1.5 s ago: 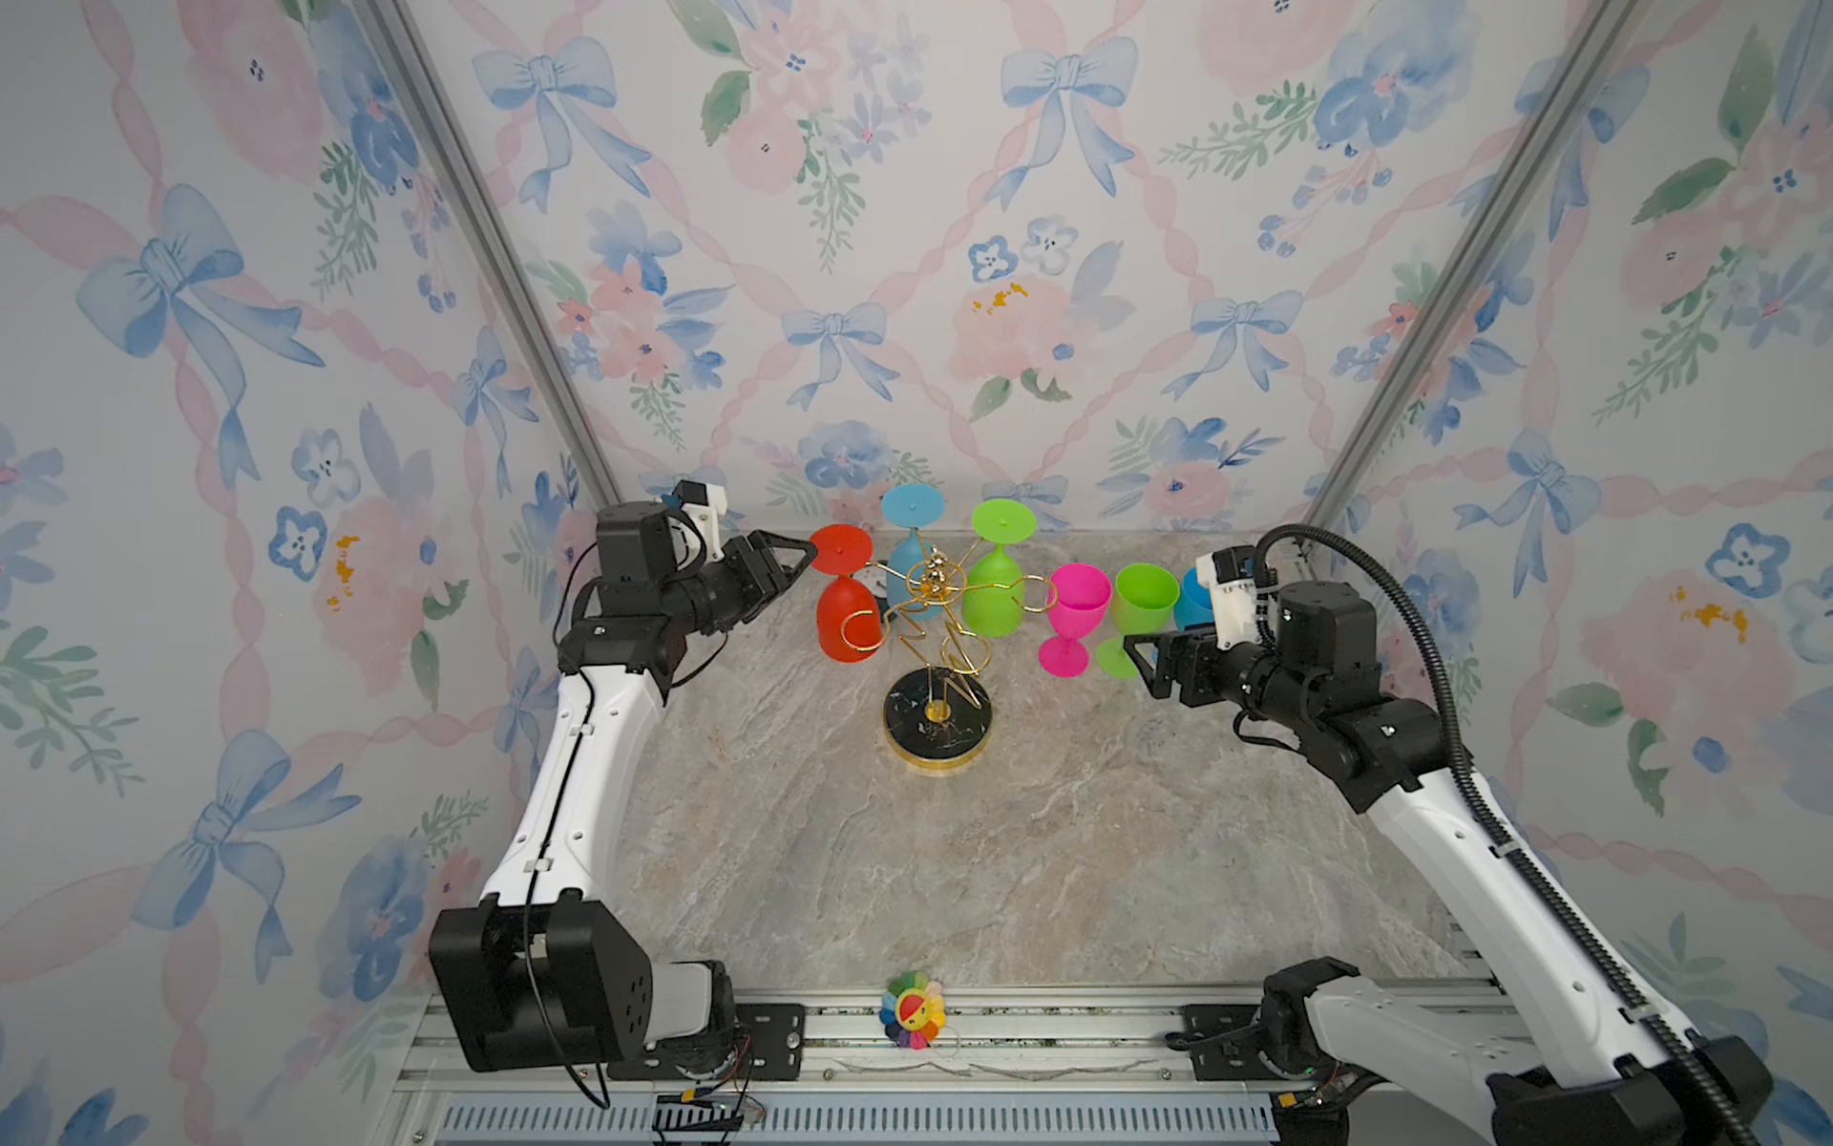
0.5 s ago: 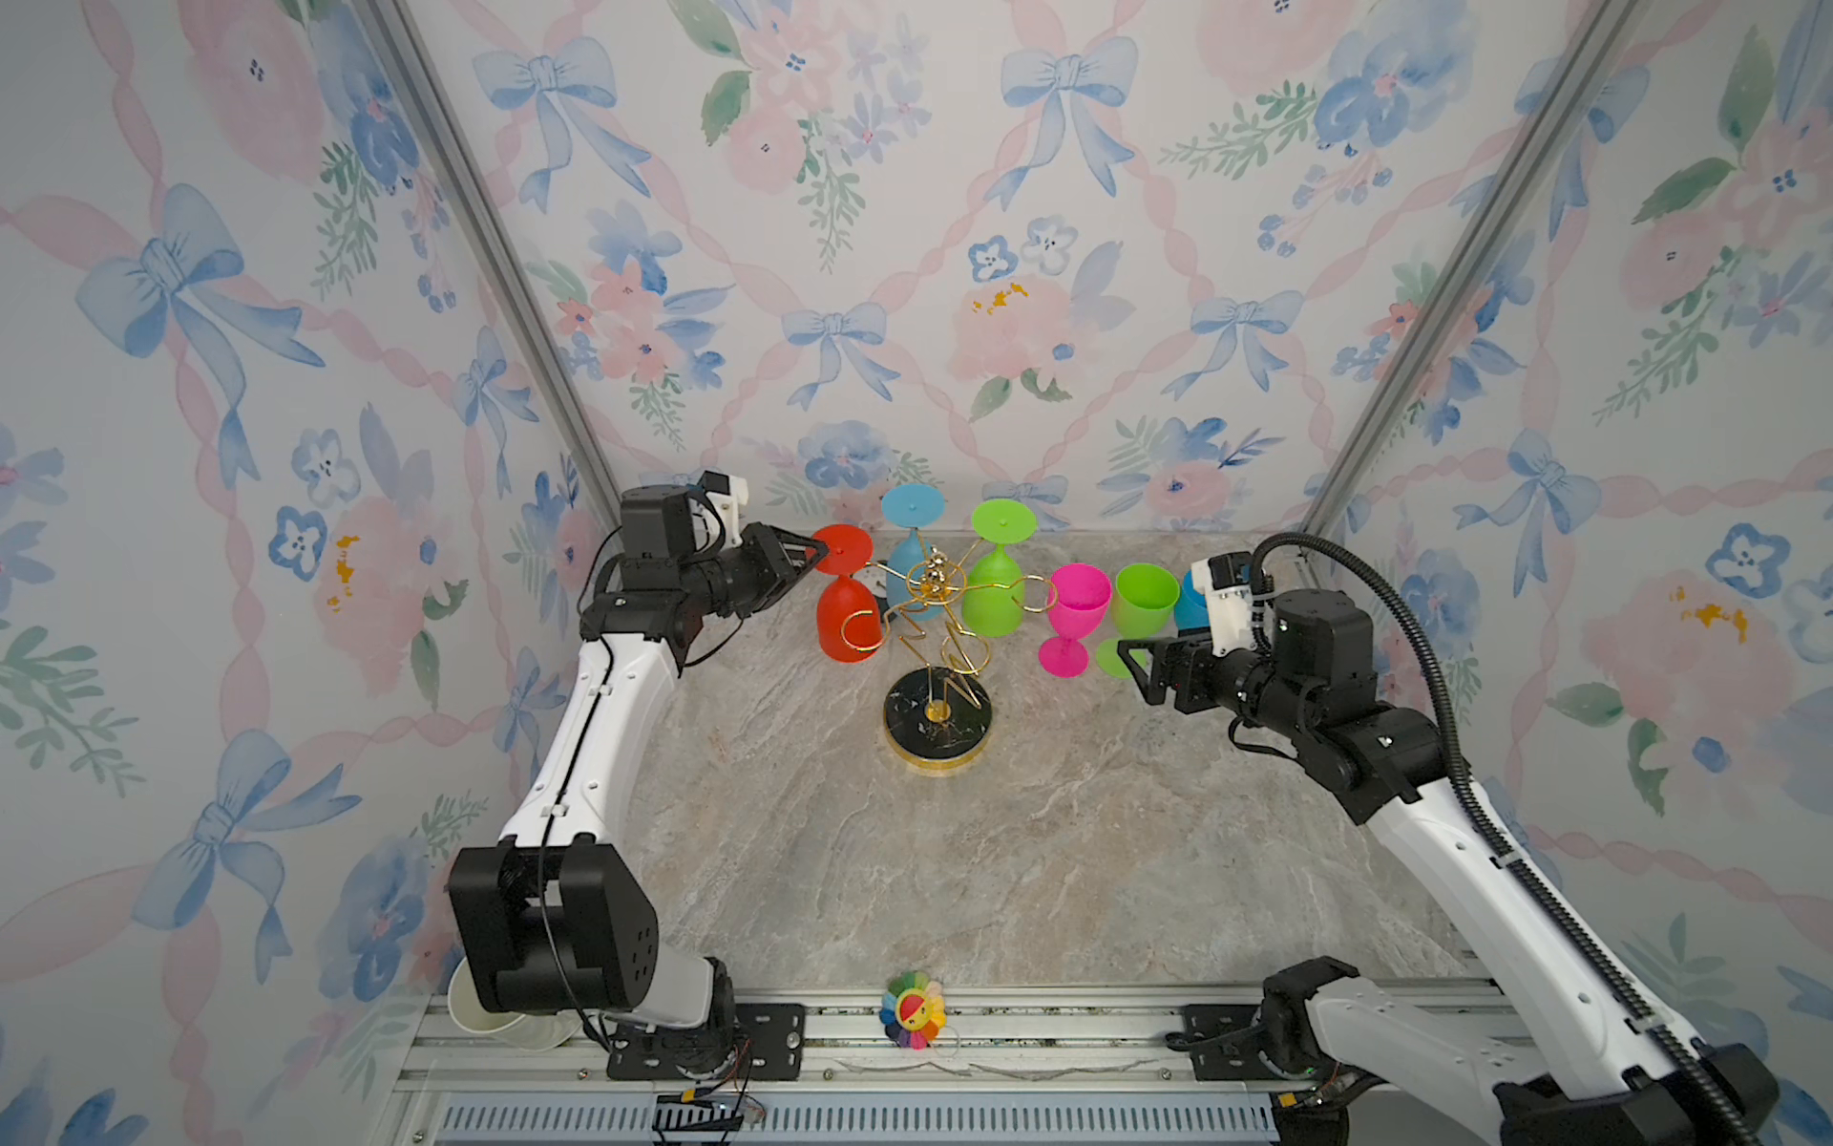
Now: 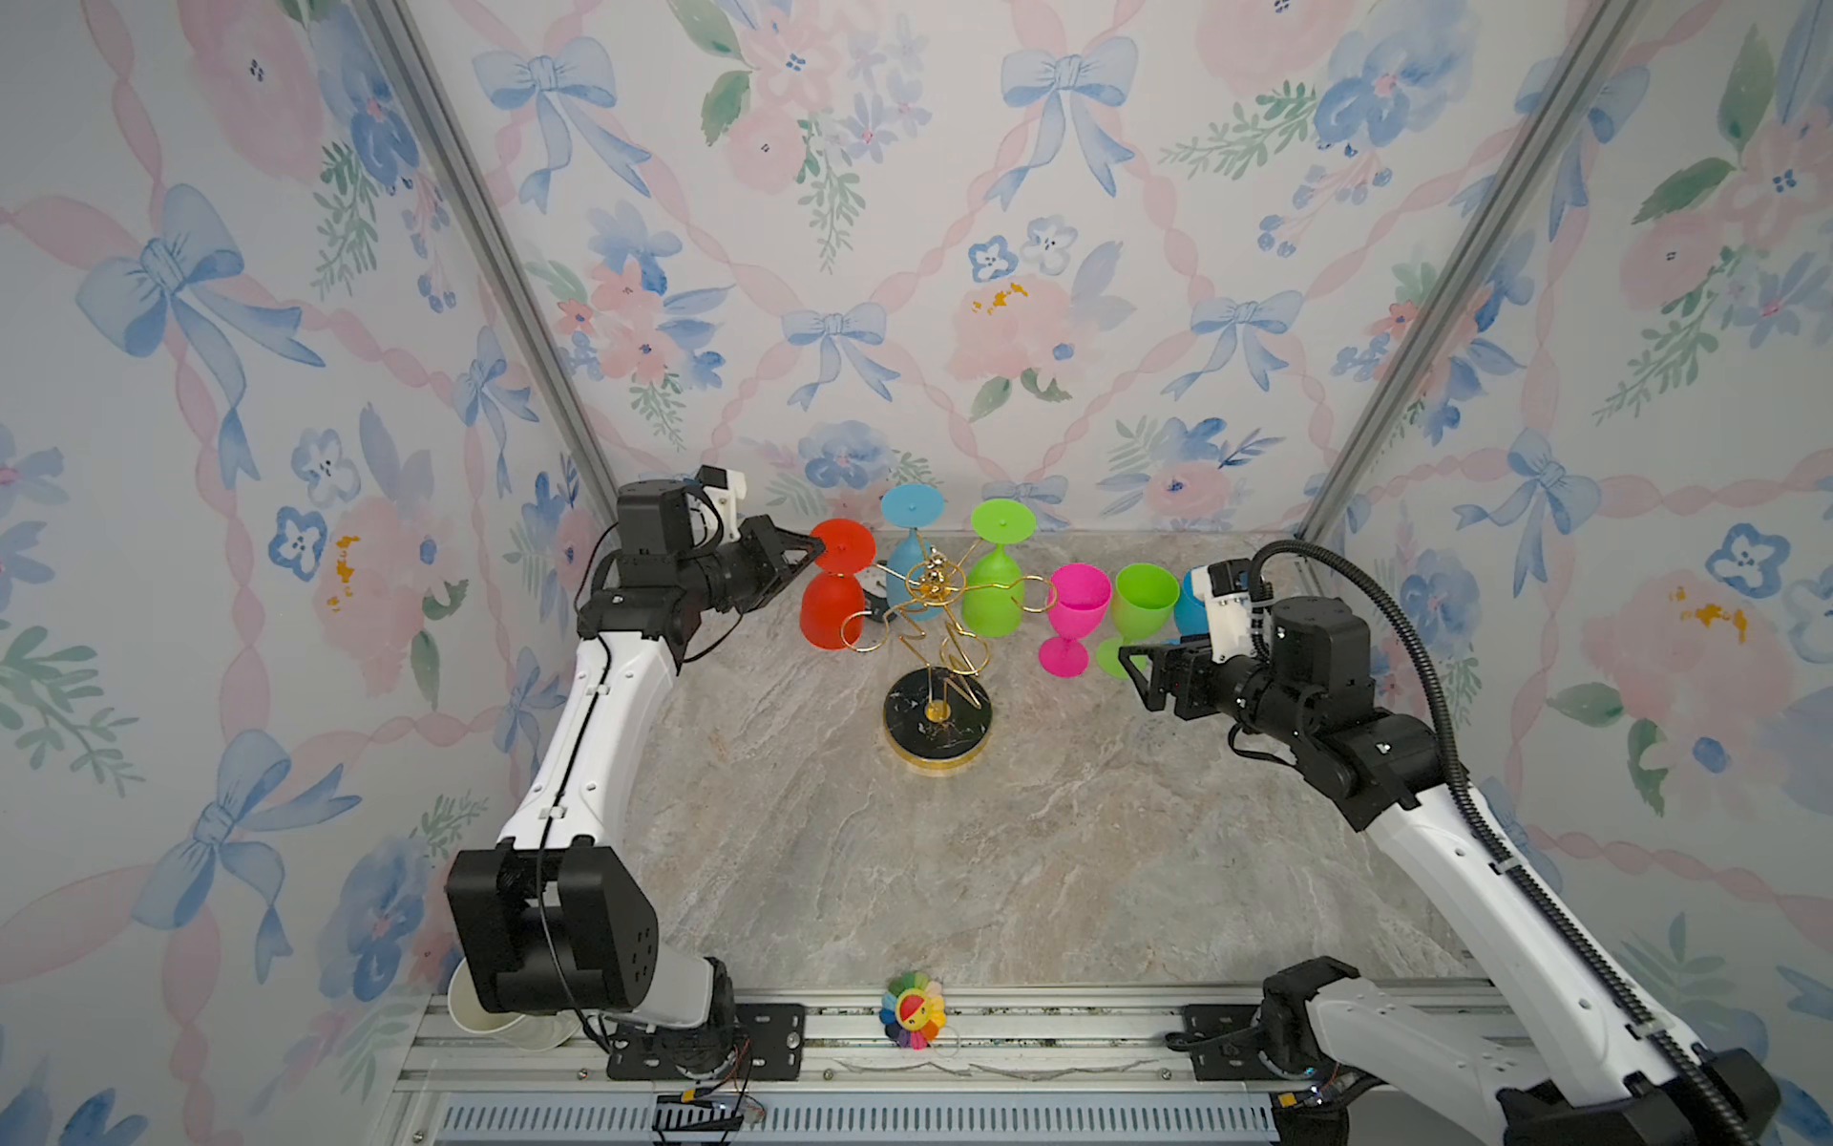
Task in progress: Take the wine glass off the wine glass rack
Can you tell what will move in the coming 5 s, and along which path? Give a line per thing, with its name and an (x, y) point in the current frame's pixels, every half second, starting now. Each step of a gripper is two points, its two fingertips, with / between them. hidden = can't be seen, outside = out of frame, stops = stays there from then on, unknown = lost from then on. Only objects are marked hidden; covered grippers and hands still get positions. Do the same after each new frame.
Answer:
red wine glass: (836, 587) (841, 585) (846, 584) (851, 582) (857, 563) (862, 568) (861, 569) (812, 564) (764, 560) (739, 573) (813, 658)
robot's left gripper: (819, 549)/(822, 545) (823, 545)/(824, 543) (828, 545)/(829, 543) (844, 549)/(846, 547) (850, 525)/(851, 523) (853, 528)/(854, 526) (863, 530)/(865, 529) (852, 502)/(854, 500) (780, 486)/(781, 484) (727, 550)/(729, 548) (801, 649)/(803, 648)

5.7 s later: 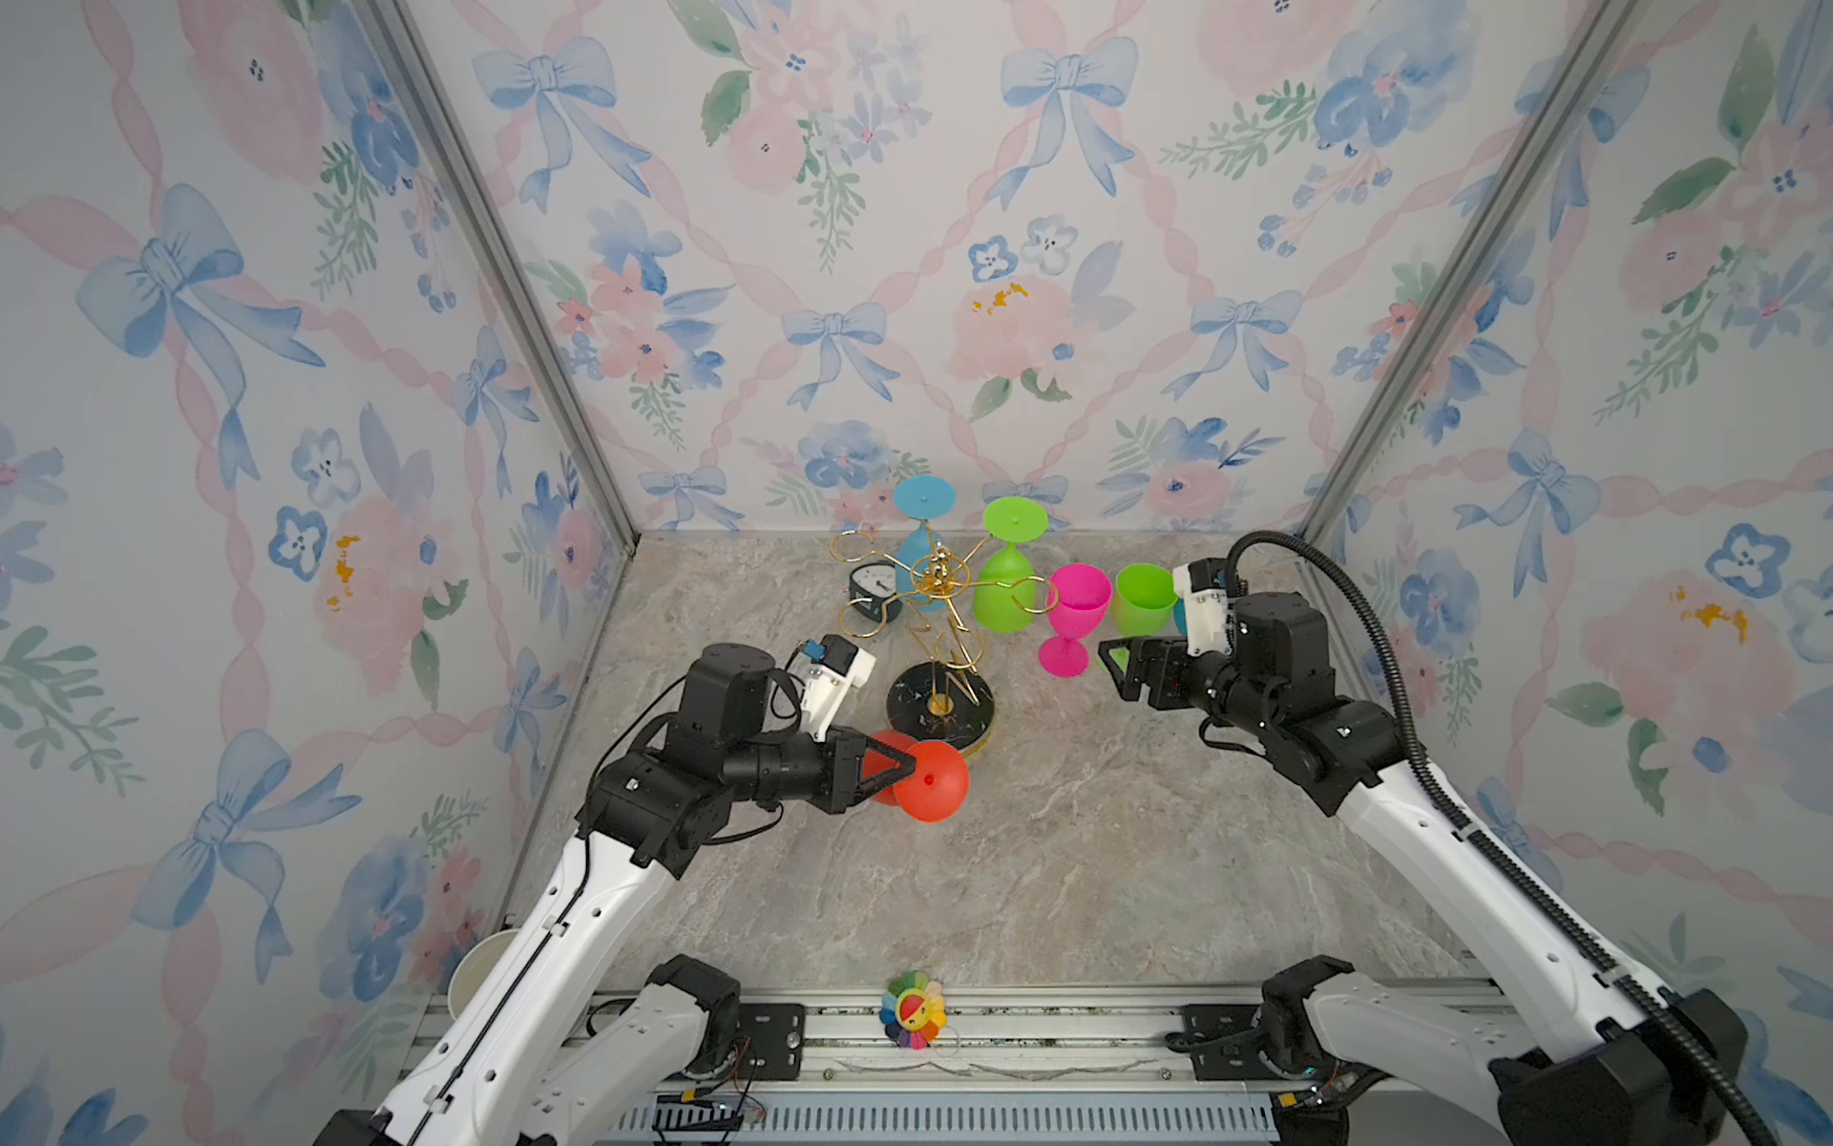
red wine glass: (916, 776) (987, 769) (1057, 761) (1088, 754) (1068, 753) (1054, 742) (1052, 740) (1050, 740) (1048, 742) (1050, 733) (1102, 711)
robot's left gripper: (909, 763)/(911, 764) (1025, 832)/(1027, 834) (1129, 855)/(1130, 860) (1099, 846)/(1099, 850) (1066, 842)/(1066, 846) (1040, 835)/(1039, 837) (1027, 830)/(1026, 832) (1024, 827)/(1023, 830) (1018, 828)/(1017, 830) (1024, 817)/(1011, 834) (1024, 799)/(1012, 843)
robot's right gripper: (1100, 648)/(1158, 646) (1102, 665)/(1160, 668) (1160, 677)/(1211, 701) (1150, 674)/(1193, 701) (1144, 646)/(1184, 673) (1111, 653)/(1145, 670) (1084, 676)/(1110, 685) (1085, 692)/(1097, 695) (1088, 698)/(1090, 698) (1091, 695)/(1092, 695) (1148, 671)/(1149, 672)

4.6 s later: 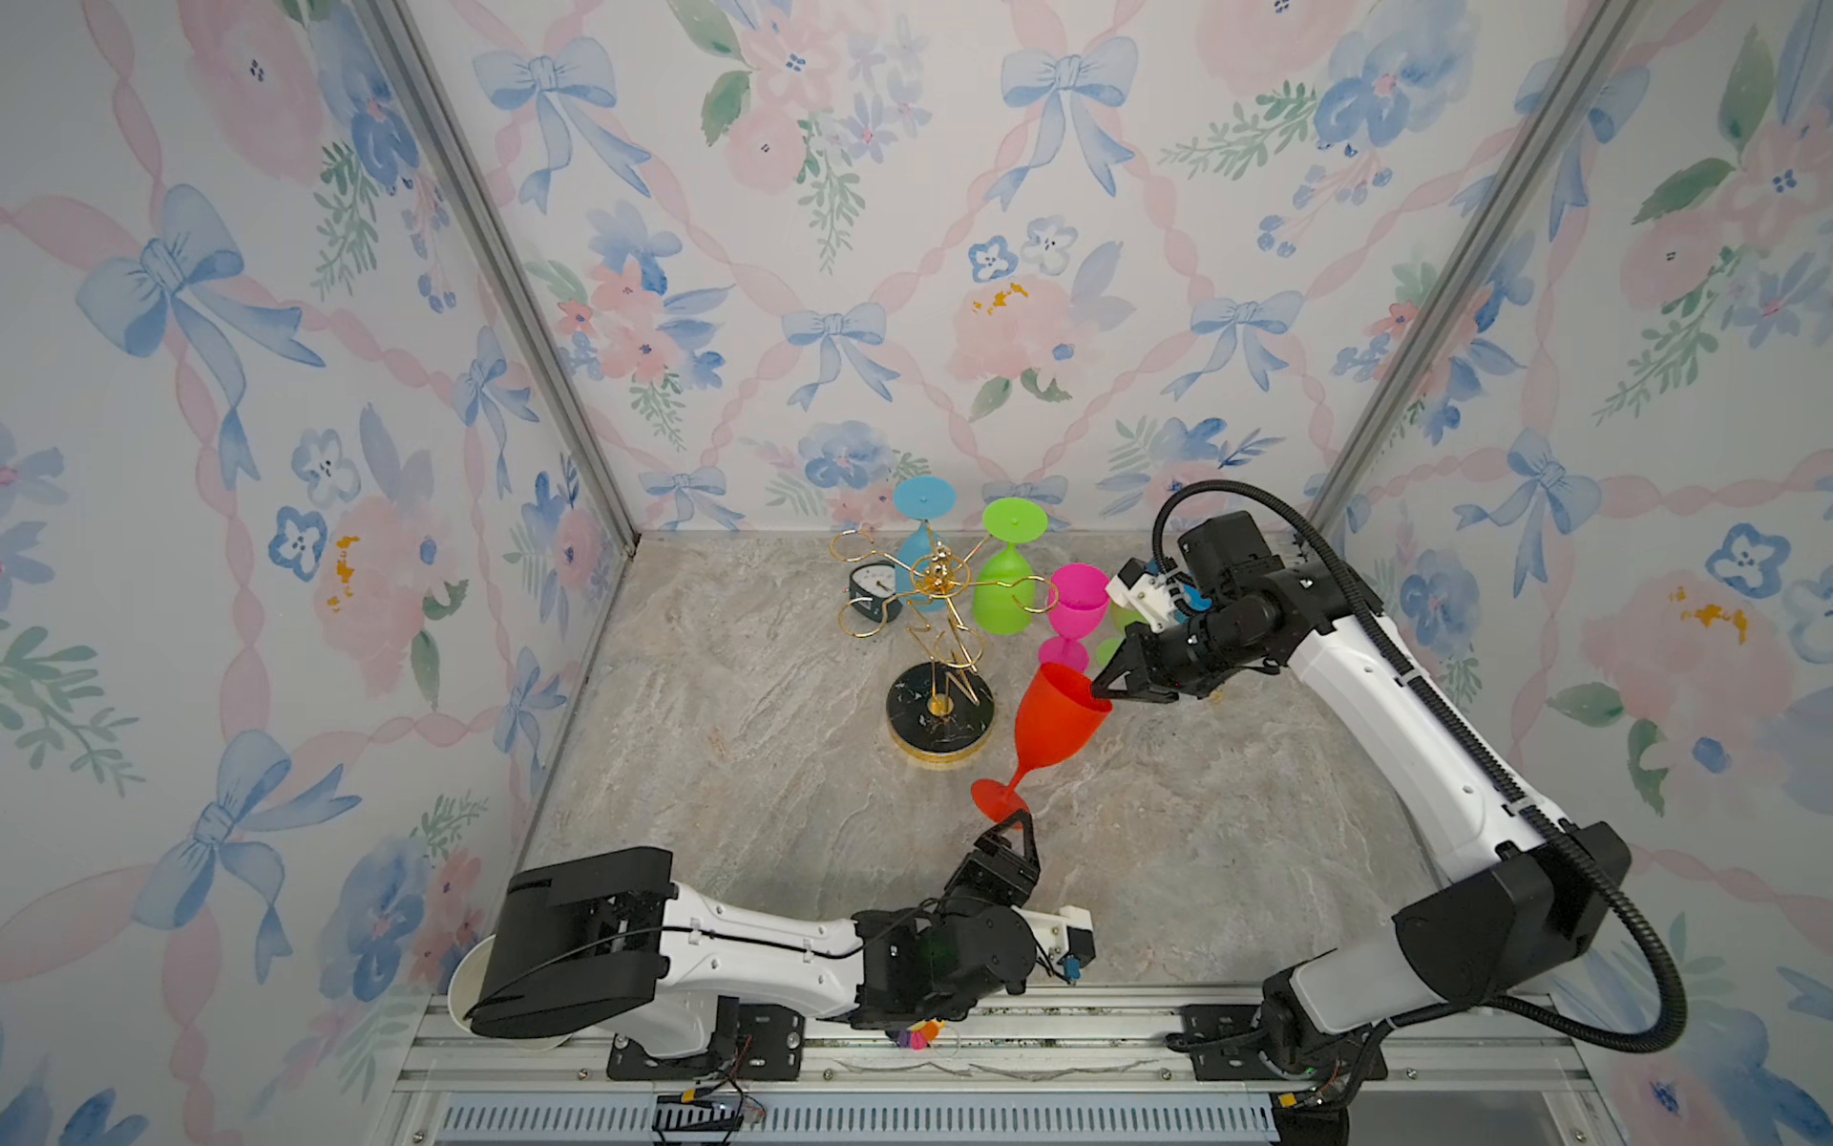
red wine glass: (1051, 731) (1114, 706) (1129, 686) (1127, 669) (1118, 662) (1106, 662) stops
robot's left gripper: (1026, 814)/(1007, 839) (1032, 791)/(1029, 842) (954, 732)/(1013, 804) (874, 719)/(951, 774) (837, 720)/(915, 761) (820, 719)/(900, 754) (818, 718)/(898, 753) (817, 717)/(897, 752) (814, 716)/(895, 750) (759, 699)/(842, 714) (709, 682)/(791, 680)
robot's right gripper: (1093, 692)/(1094, 692) (1162, 668)/(1164, 668) (1186, 651)/(1187, 651) (1172, 631)/(1174, 631) (1155, 631)/(1156, 631) (1145, 632)/(1146, 632) (1133, 632)/(1136, 632) (1126, 642)/(1138, 641) (1126, 628)/(1154, 626) (1107, 561)/(1143, 569) (1057, 529)/(1080, 548)

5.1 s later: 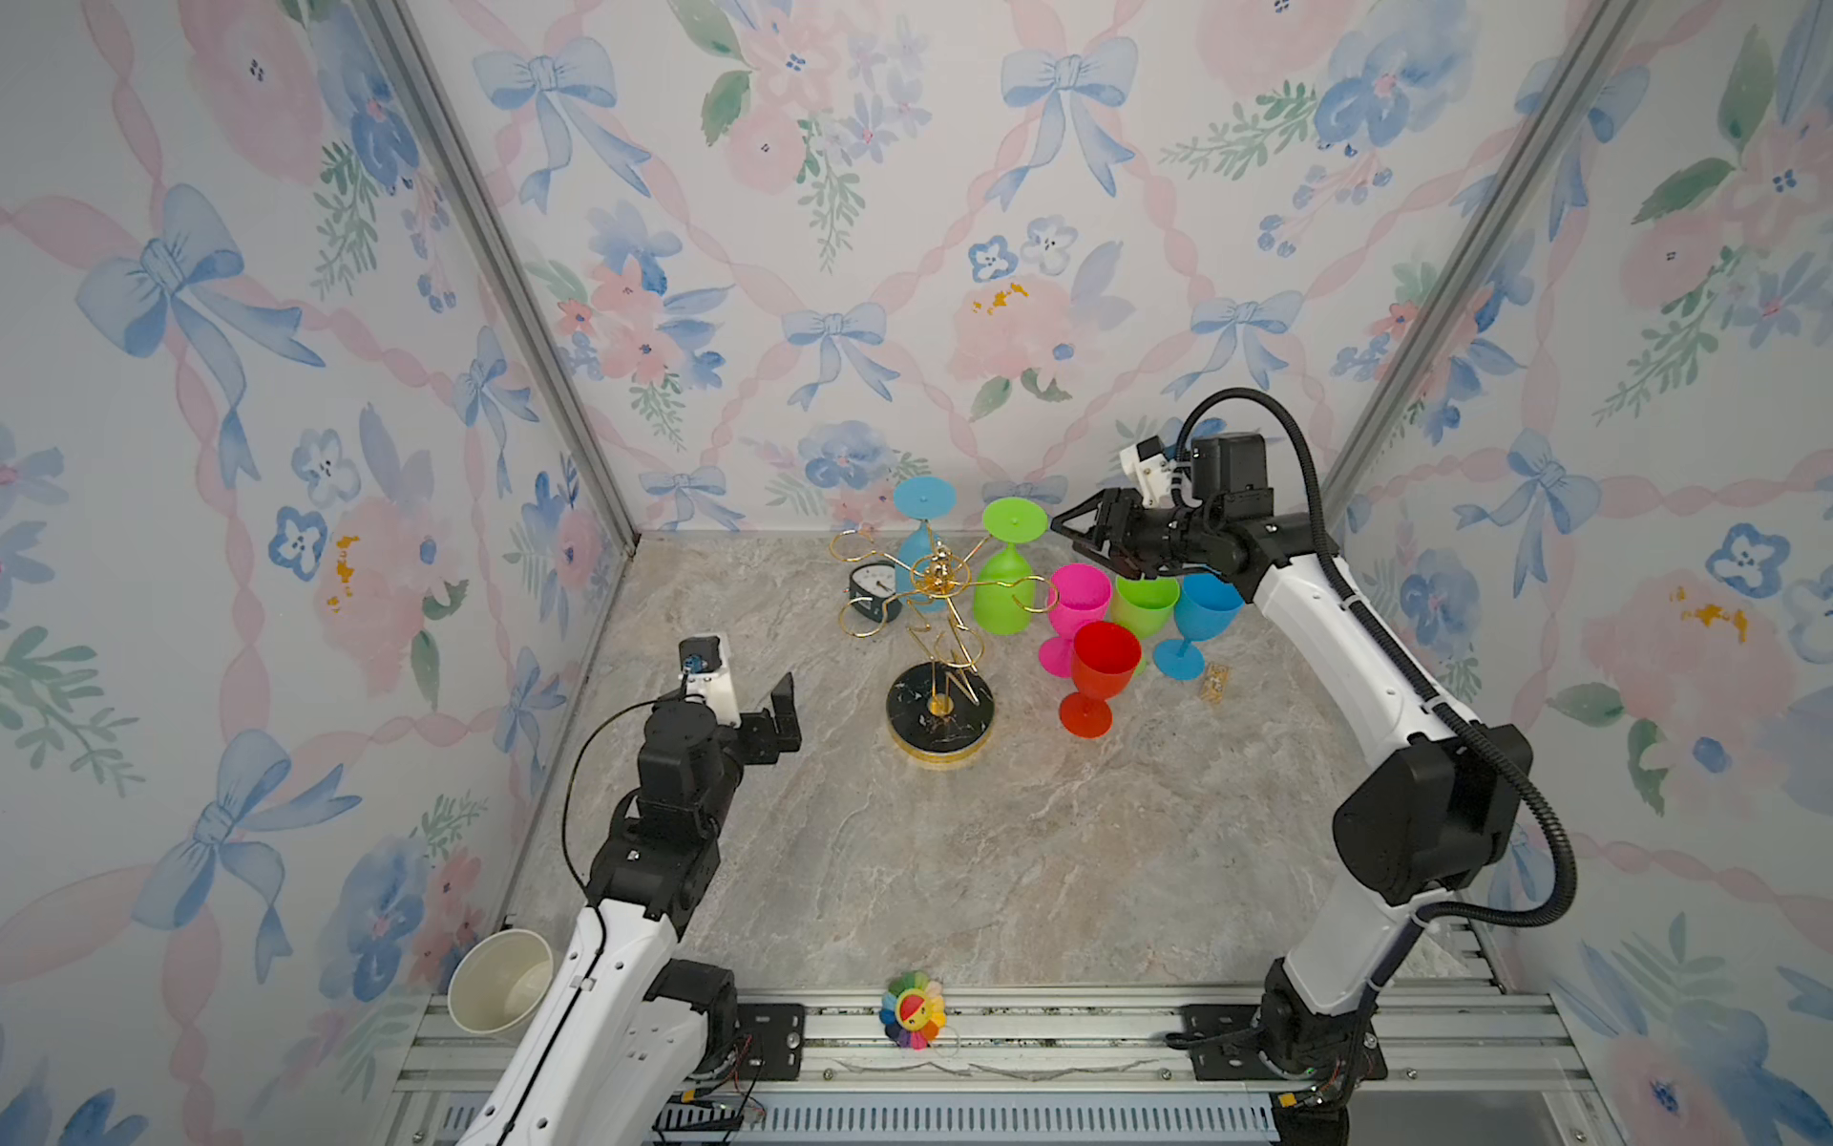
green wine glass: (1005, 573) (1005, 573) (1008, 570) (1010, 556) (1007, 560) (1003, 567) (1002, 573) (1015, 573) (1042, 573) (1093, 575) (1143, 576)
robot's left gripper: (706, 682)/(788, 679) (699, 678)/(779, 672) (697, 676)/(777, 669) (697, 677)/(777, 670) (697, 677)/(777, 670) (697, 677)/(776, 670) (696, 677)/(776, 670) (701, 678)/(780, 671) (722, 676)/(799, 676) (811, 668)/(870, 700) (926, 673)/(953, 733)
robot's right gripper: (1052, 524)/(1073, 544) (1036, 514)/(1046, 527) (1035, 515)/(1039, 520) (1031, 511)/(1031, 512) (1029, 510)/(1030, 511) (1018, 516)/(1018, 517) (1025, 525)/(1025, 526) (1037, 532)/(1038, 533) (1062, 525)/(1063, 526) (1128, 521)/(1129, 522) (1152, 583)/(1153, 582)

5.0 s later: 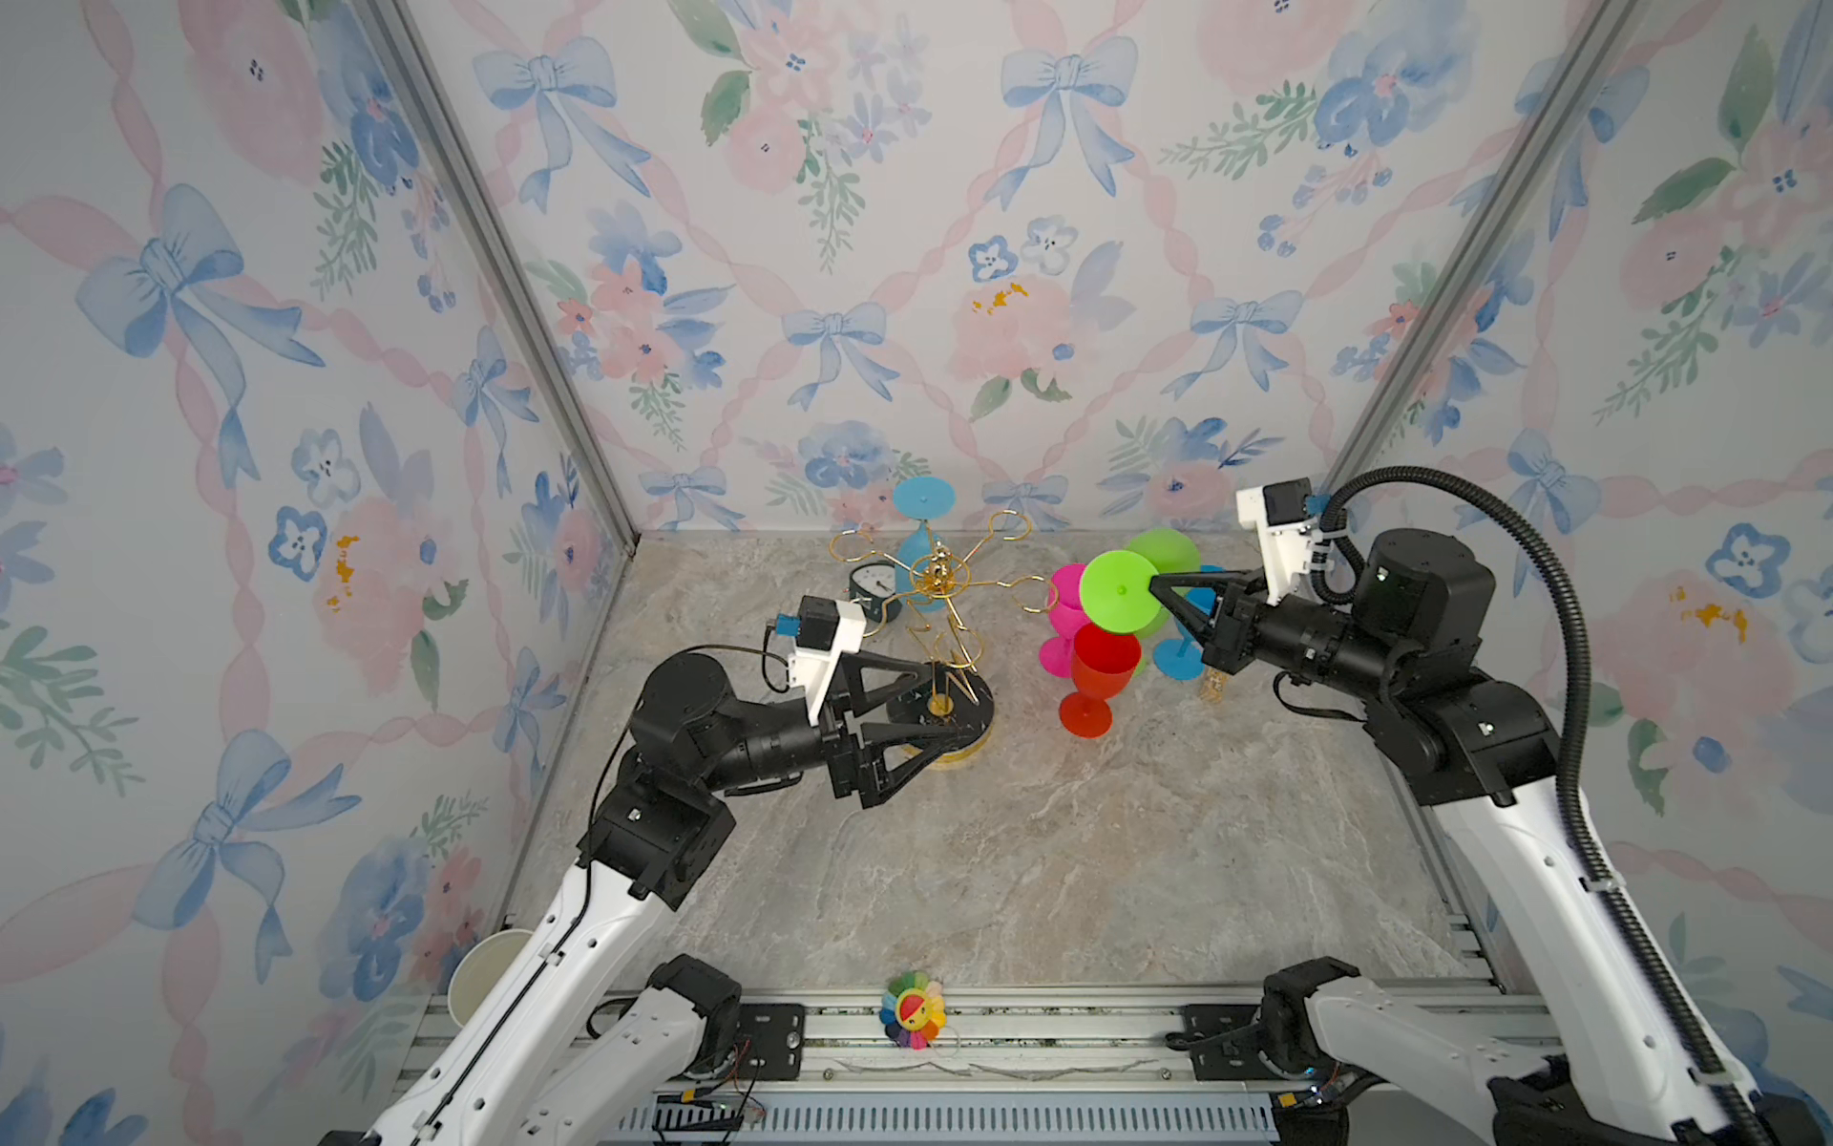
green wine glass: (1143, 576) (1111, 600) (1105, 607) (1103, 610) (1108, 622) (1134, 696) (1108, 696) (1117, 725) (1095, 756) (1077, 761) (1068, 751)
robot's left gripper: (926, 673)/(953, 733) (1022, 635)/(1031, 680) (1056, 630)/(1063, 659) (1076, 650)/(1079, 667) (1078, 658)/(1079, 660) (1087, 731)/(1086, 734) (1061, 784)/(1061, 789) (1098, 834)/(1099, 838) (1067, 853)/(1067, 856) (1039, 846)/(1038, 849) (1031, 829)/(1030, 831)
robot's right gripper: (1152, 583)/(1153, 582) (1138, 631)/(1138, 630) (1131, 642)/(1132, 641) (1135, 642)/(1136, 640) (1134, 643)/(1140, 634) (1177, 613)/(1221, 589) (1199, 595)/(1242, 616) (1194, 610)/(1231, 635) (1146, 639)/(1183, 657) (1120, 692)/(1152, 693) (1106, 709)/(1132, 708)

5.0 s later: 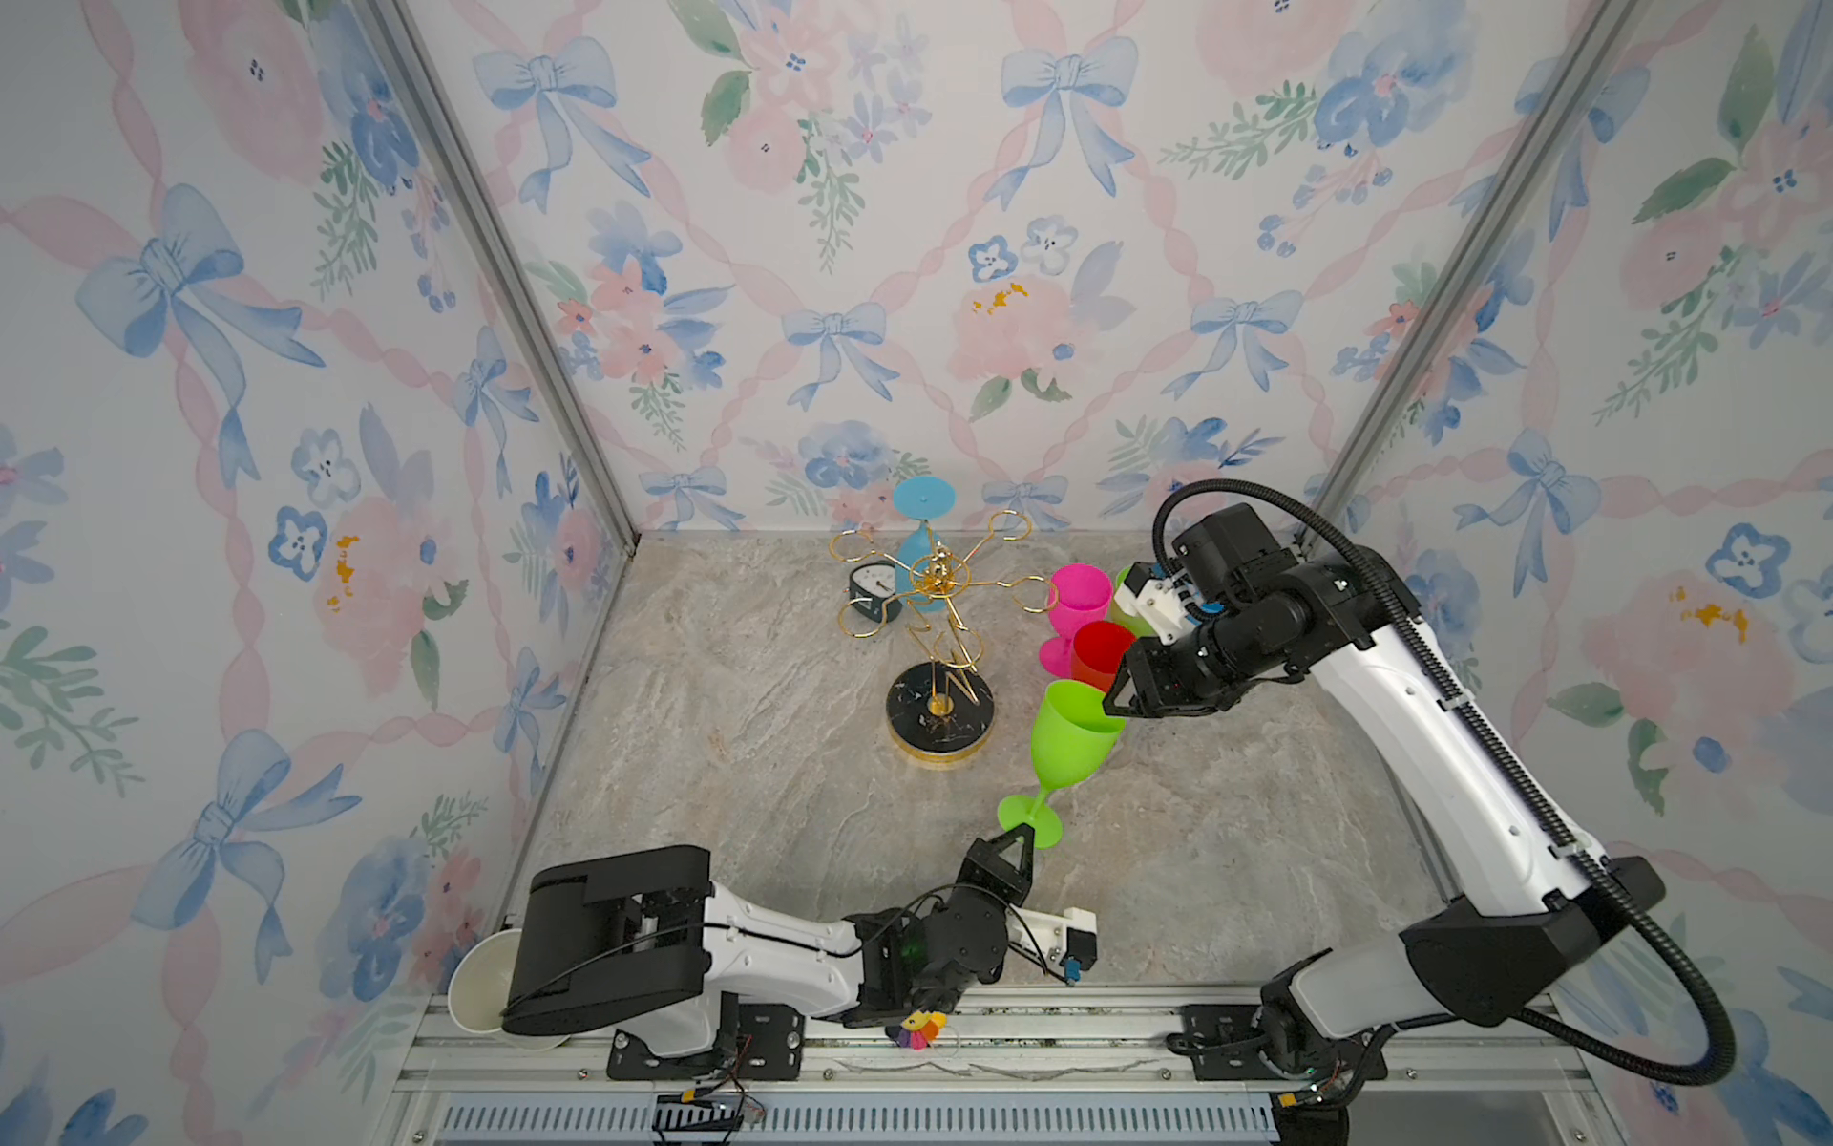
green wine glass: (1068, 751) (1066, 739) (1068, 739) (1086, 721) (1126, 719) (1159, 736) (1186, 689) (1182, 673) (1173, 667) stops
robot's left gripper: (1031, 829)/(1030, 831) (1029, 818)/(1028, 820) (1026, 814)/(1023, 818) (1036, 803)/(1021, 838) (1058, 797)/(1067, 874) (981, 740)/(1031, 820) (917, 735)/(978, 798) stops
robot's right gripper: (1106, 709)/(1132, 708) (1095, 707)/(1111, 708) (1101, 709)/(1105, 709) (1120, 698)/(1122, 698) (1171, 692)/(1173, 692) (1203, 717)/(1205, 717) (1231, 677)/(1233, 677) (1223, 660)/(1225, 660) (1214, 657)/(1216, 658) (1208, 653)/(1210, 653) (1196, 648)/(1203, 649)

